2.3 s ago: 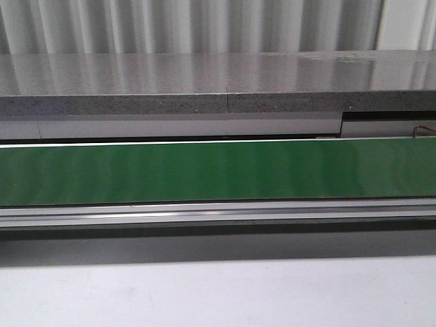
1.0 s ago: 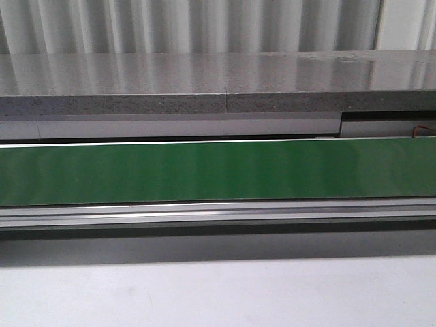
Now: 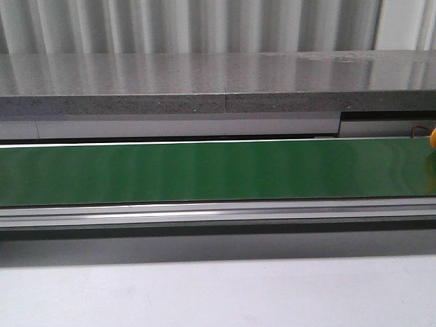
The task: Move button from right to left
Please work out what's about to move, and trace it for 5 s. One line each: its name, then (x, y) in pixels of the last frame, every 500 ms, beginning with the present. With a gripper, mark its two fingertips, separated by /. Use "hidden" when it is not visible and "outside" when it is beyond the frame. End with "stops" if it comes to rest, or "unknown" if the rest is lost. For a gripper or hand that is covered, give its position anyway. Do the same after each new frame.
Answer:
push button with yellow cap: (435, 140) (427, 144) (416, 150) (396, 152) (372, 153) (348, 154) (324, 154) (300, 155) (275, 155) (251, 156) (226, 156)
robot's left gripper: outside outside outside outside outside outside outside outside outside outside (25, 84)/(86, 71)

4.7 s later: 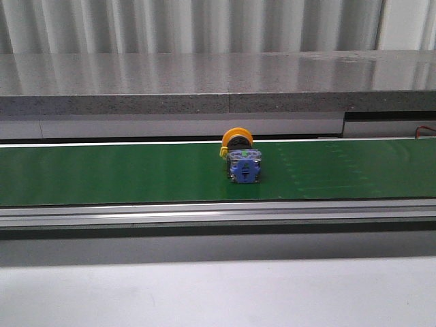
push button with yellow cap: (241, 156) (216, 157) (192, 157) (167, 158) (111, 106) hidden hidden hidden hidden hidden hidden
robot's left gripper: outside (85, 96)/(144, 86) (152, 132)/(206, 129) (151, 182)/(200, 186) (135, 157)/(161, 162) outside outside outside outside outside outside

